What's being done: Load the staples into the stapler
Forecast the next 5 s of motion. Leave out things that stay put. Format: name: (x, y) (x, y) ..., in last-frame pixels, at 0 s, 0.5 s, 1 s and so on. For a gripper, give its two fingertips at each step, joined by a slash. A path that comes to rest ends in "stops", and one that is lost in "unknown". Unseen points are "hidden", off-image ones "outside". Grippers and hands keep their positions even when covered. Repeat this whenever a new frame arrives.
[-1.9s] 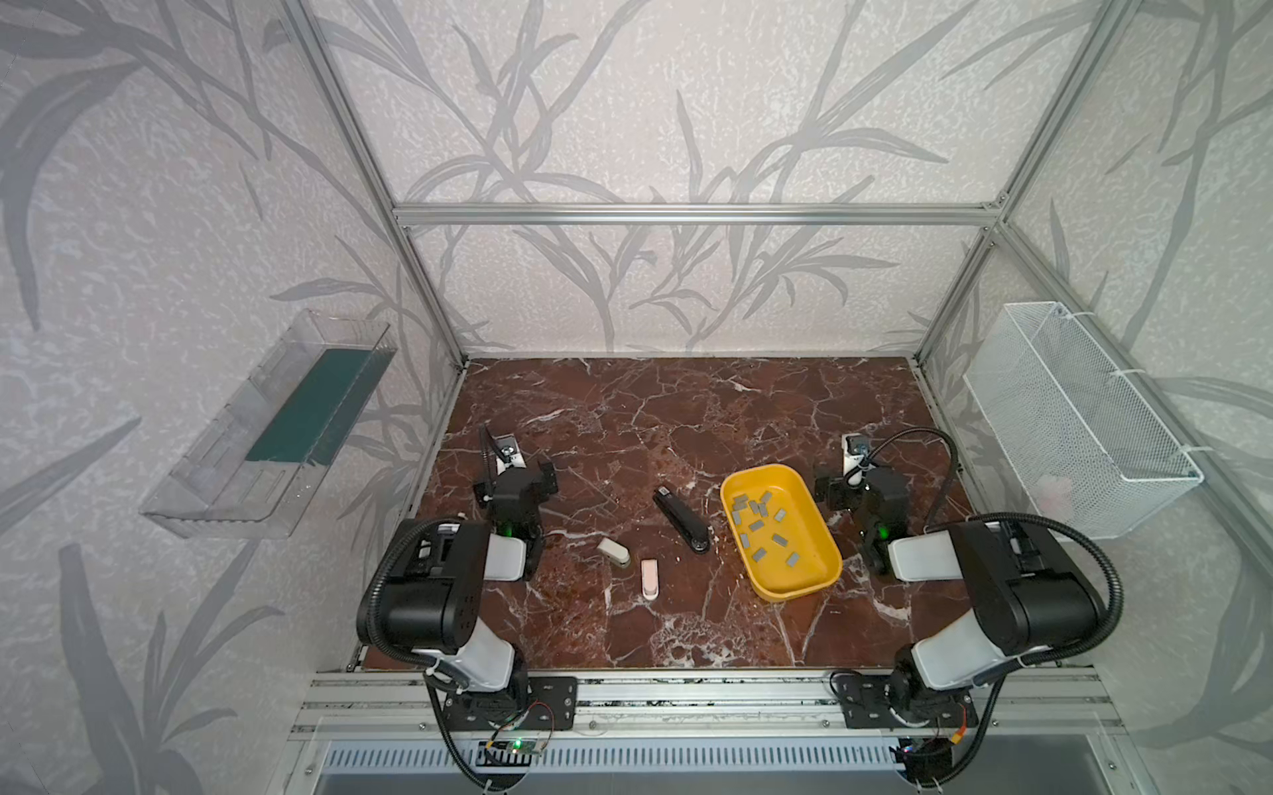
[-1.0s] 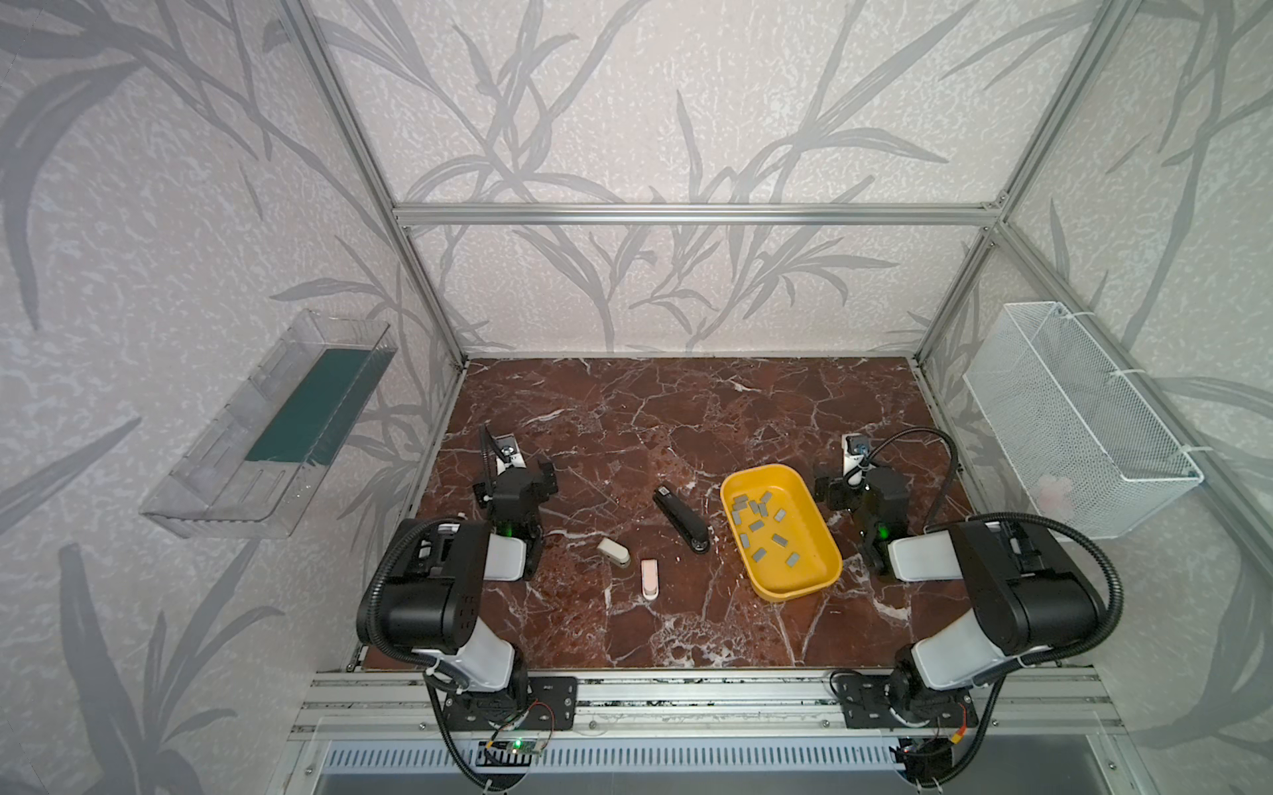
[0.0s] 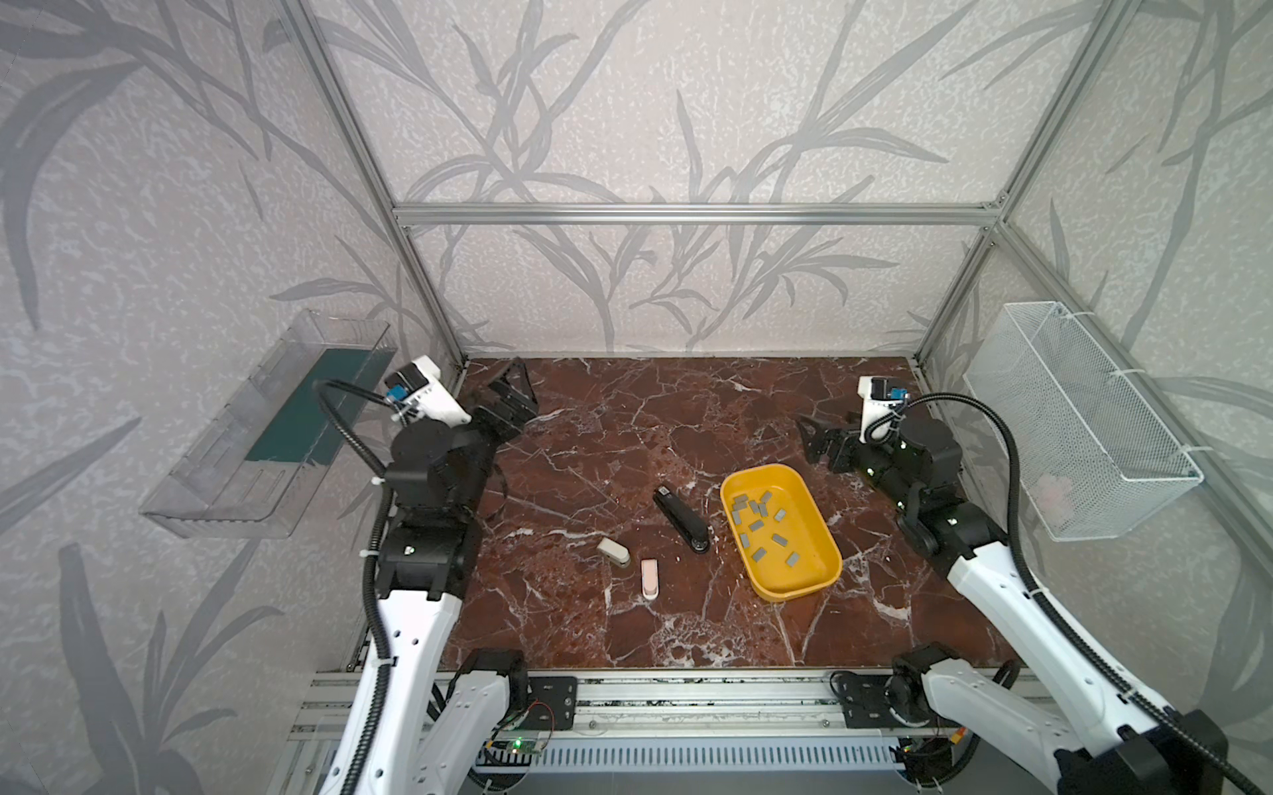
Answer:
black stapler: (682, 519) (682, 519) (682, 519) (682, 519) (682, 519) (679, 526) (675, 527) (672, 527) (670, 526) (669, 505) (671, 488)
robot's left gripper: (477, 390)/(519, 364) (607, 340)/(657, 362) (685, 431)/(693, 474) (698, 493)/(693, 534) (713, 514)/(704, 552) (707, 519)/(699, 547) (705, 526)/(701, 540) (701, 519)/(696, 539) (697, 524)/(693, 536) (696, 467)/(696, 481) (707, 463)/(709, 477)
robot's right gripper: (802, 417)/(846, 415) (793, 444)/(836, 443) (817, 453)/(859, 464) (813, 450)/(851, 458) (811, 456)/(847, 463) (814, 461)/(851, 468) (815, 462)/(850, 469) (812, 462)/(847, 469) (811, 462)/(846, 470) (827, 457)/(852, 473) (781, 456)/(800, 460)

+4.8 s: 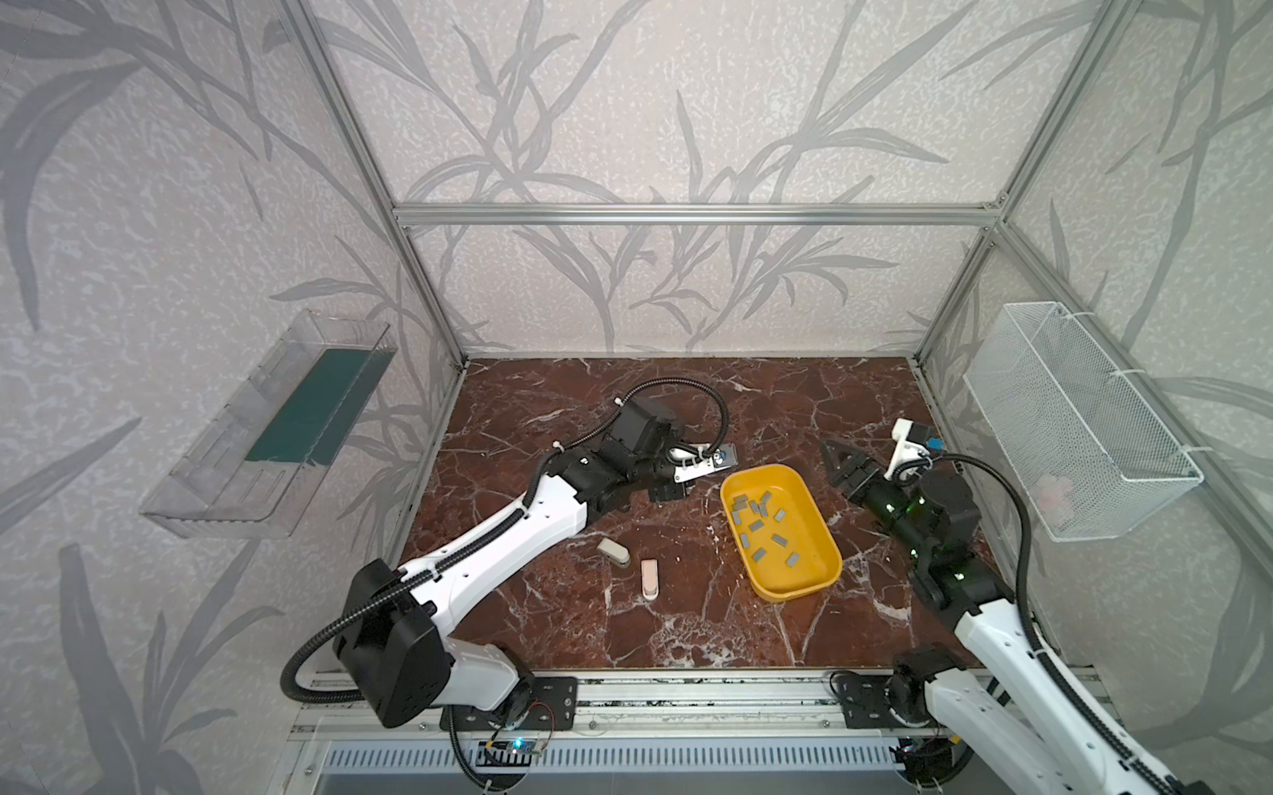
black stapler: (668, 483) (677, 497) (685, 511) (690, 519) (687, 516) (681, 512) (681, 514) (682, 520) (681, 528) (680, 536) (672, 533)
robot's left gripper: (700, 454)/(702, 468) (714, 476)/(715, 491) (718, 487)/(717, 502) (719, 498)/(718, 512) (713, 496)/(712, 511) (697, 485)/(696, 500) (697, 492)/(696, 507) (702, 501)/(700, 516) (699, 516)/(696, 531) (696, 522)/(692, 537) (687, 516)/(684, 532)
robot's right gripper: (822, 442)/(839, 453) (768, 482)/(779, 482) (732, 500)/(741, 498) (727, 497)/(729, 497) (726, 495)/(728, 495) (726, 488)/(727, 488) (730, 495)/(742, 493) (744, 486)/(765, 477) (727, 512)/(738, 498) (705, 529)/(713, 514) (691, 539)/(697, 526)

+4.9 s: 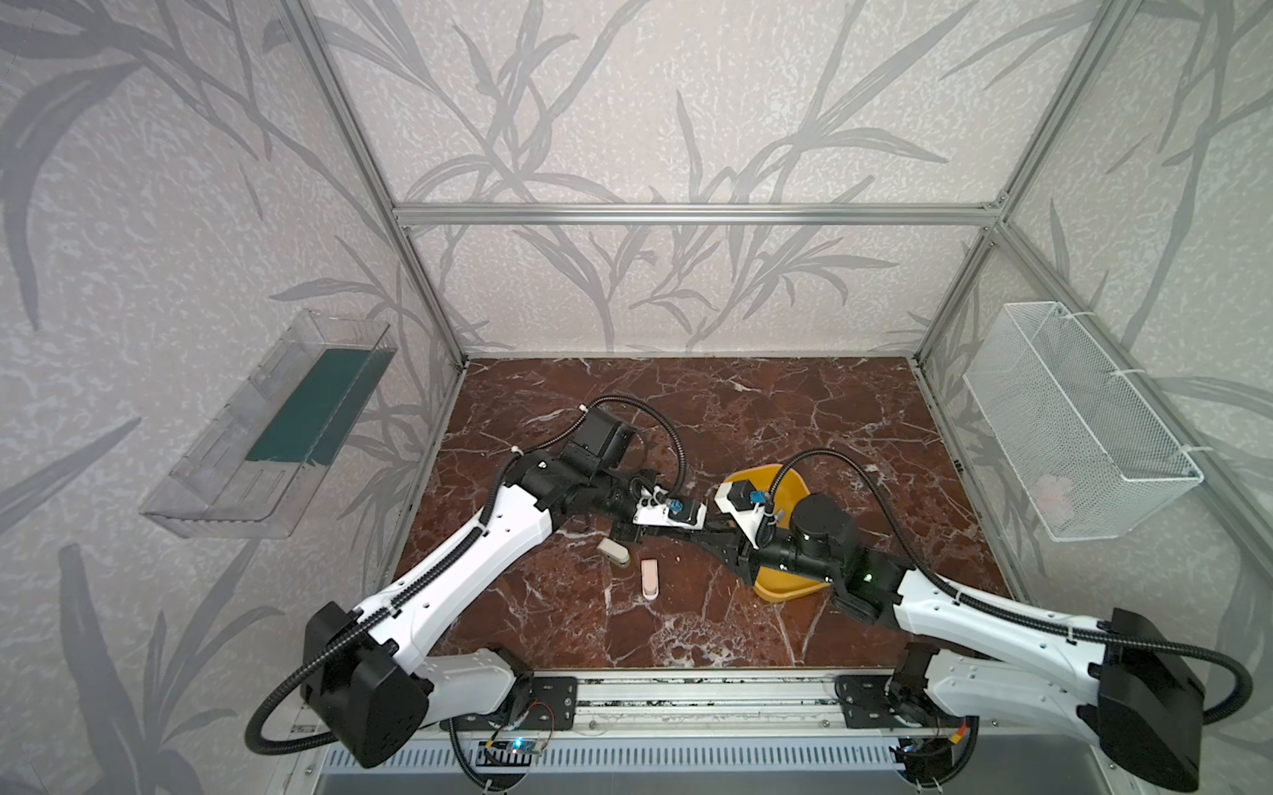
black stapler: (672, 533) (668, 533) (665, 533) (662, 535) (664, 531) (666, 527) (666, 509) (670, 490) stops
robot's left gripper: (688, 515)/(684, 530) (684, 520)/(680, 535) (679, 514)/(675, 530) (674, 515)/(671, 531) (655, 495)/(654, 512) (637, 475)/(638, 492) (620, 456)/(623, 473) (597, 415)/(610, 442) (574, 381)/(597, 412) (626, 402)/(642, 436) (629, 404)/(644, 439)
robot's right gripper: (692, 539)/(698, 524) (682, 540)/(687, 528) (678, 545)/(684, 530) (674, 543)/(678, 534) (672, 537)/(676, 528) (678, 536)/(681, 527) (698, 527)/(702, 520) (716, 523)/(720, 516) (718, 524)/(724, 519) (704, 530)/(711, 526) (696, 531)/(703, 528)

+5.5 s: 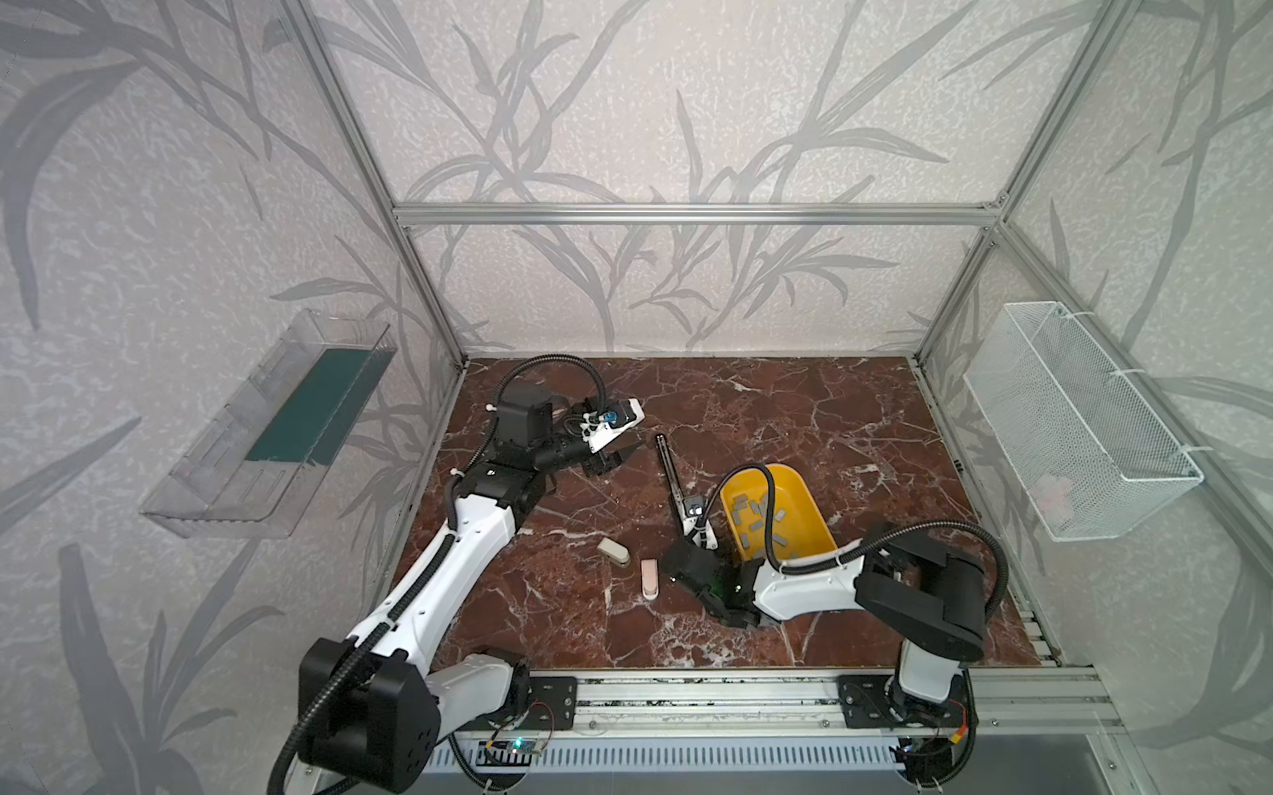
robot's left gripper: (629, 406)/(644, 441) (629, 408)/(644, 444) (631, 411)/(644, 447) (653, 440)/(658, 477) (665, 529)/(650, 563) (668, 575)/(645, 596) (665, 573)/(647, 588) (669, 579)/(654, 591) stops
robot's right gripper: (685, 533)/(692, 531) (690, 534)/(701, 532) (684, 535)/(708, 527) (706, 499)/(755, 483) (748, 485)/(797, 480) (742, 493)/(790, 487) stops

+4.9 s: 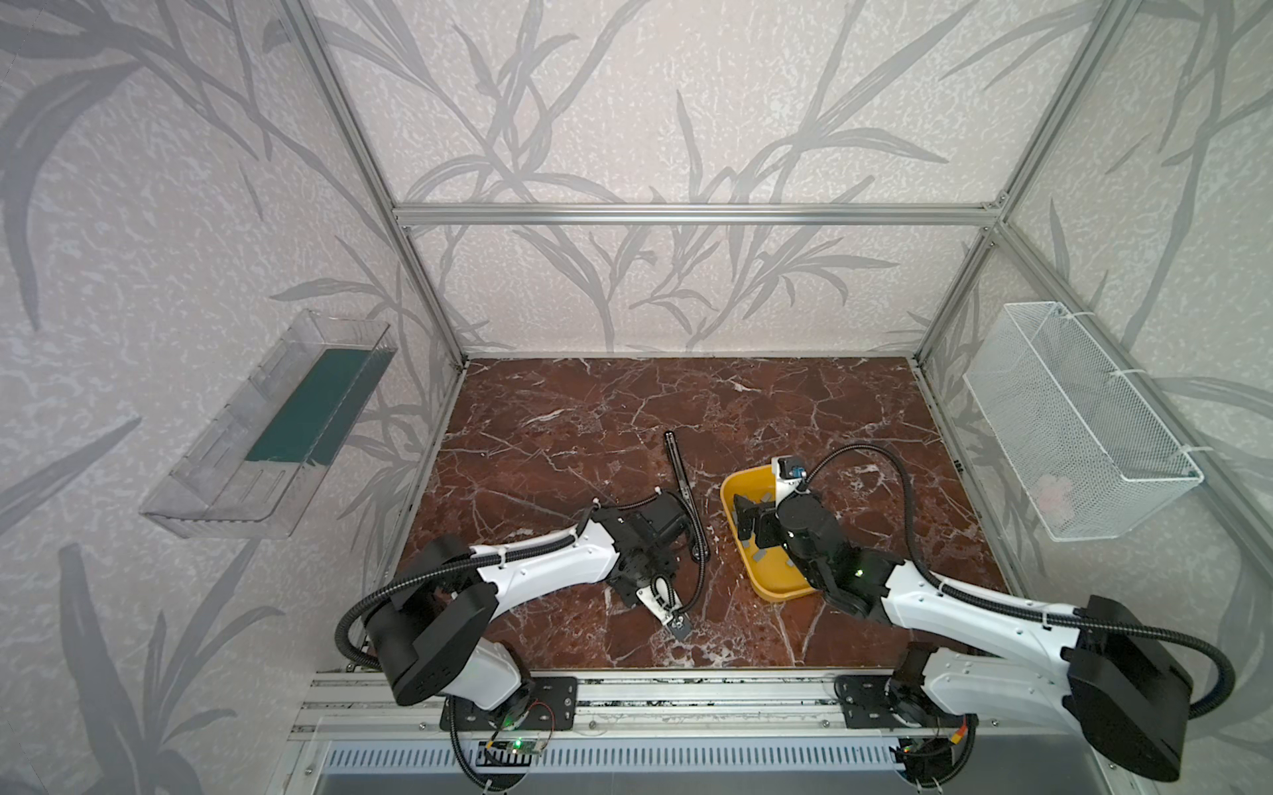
robot's left gripper: (666, 583)/(652, 595) (662, 586)/(654, 592) (689, 543)/(684, 551) (691, 474)/(691, 484) (700, 485)/(699, 495) (706, 501)/(704, 511) (707, 506)/(705, 517) (708, 509)/(706, 520) (718, 526)/(716, 537) (723, 528)/(721, 540) (714, 506)/(714, 518)
robot's right gripper: (737, 496)/(785, 488) (737, 496)/(785, 488) (740, 491)/(787, 484) (741, 492)/(787, 484) (720, 505)/(739, 493) (714, 508)/(727, 500) (720, 503)/(727, 500) (720, 504)/(727, 501) (714, 505)/(722, 502) (711, 509)/(719, 505) (721, 498)/(735, 493)

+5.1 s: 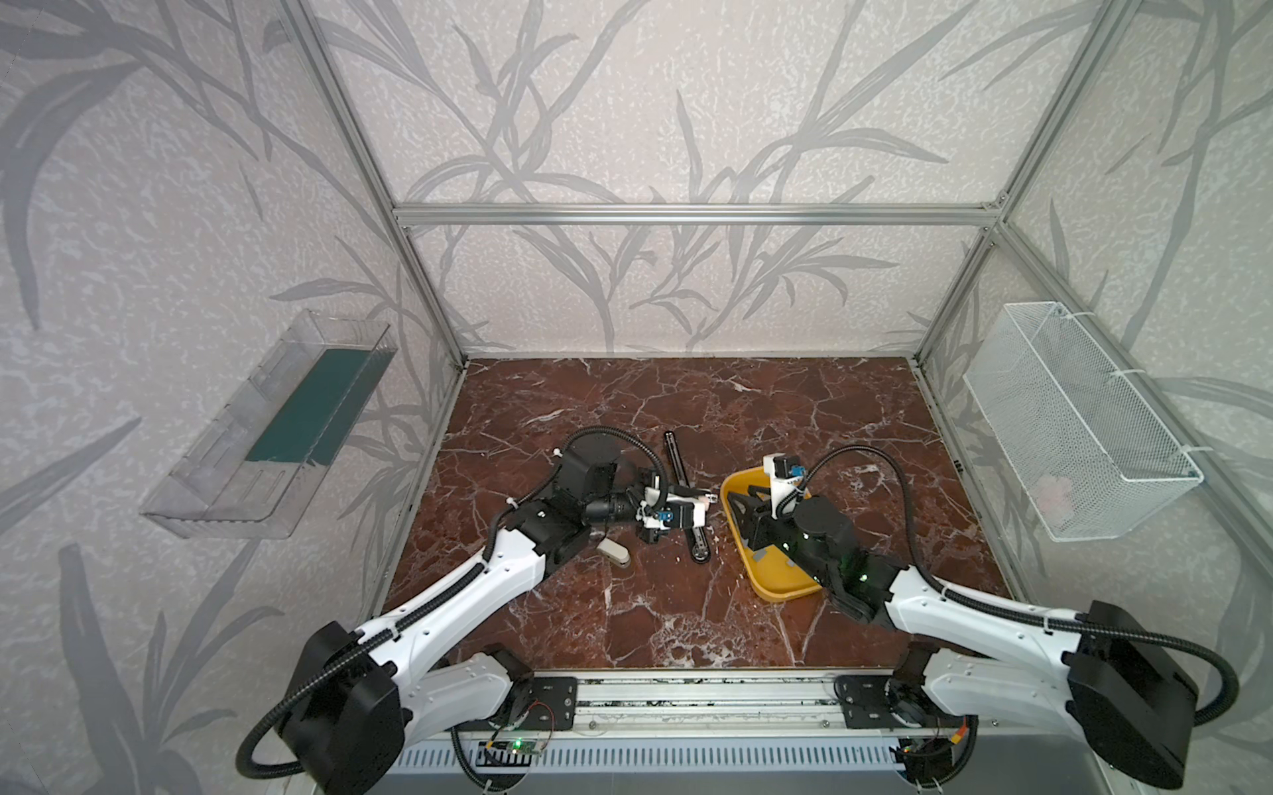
small pink stapler: (698, 501) (694, 492) (693, 501) (692, 517) (690, 530) (690, 529) (690, 527) (692, 510) (679, 504) (668, 503) hidden
robot's left gripper: (709, 498)/(708, 510) (701, 480)/(701, 492) (704, 505)/(702, 517) (704, 522)/(700, 534) (705, 528)/(701, 540) (707, 532)/(703, 544) (708, 535)/(704, 547) (688, 472)/(688, 506) (628, 412)/(642, 442) stops
robot's right gripper: (730, 493)/(747, 488) (723, 512)/(756, 491) (688, 543)/(720, 502) (690, 540)/(709, 511) (686, 540)/(698, 521) (685, 544)/(696, 523) (685, 544)/(692, 530) (688, 513)/(697, 503) (674, 525)/(686, 519) (670, 540)/(682, 535) (679, 539)/(691, 535)

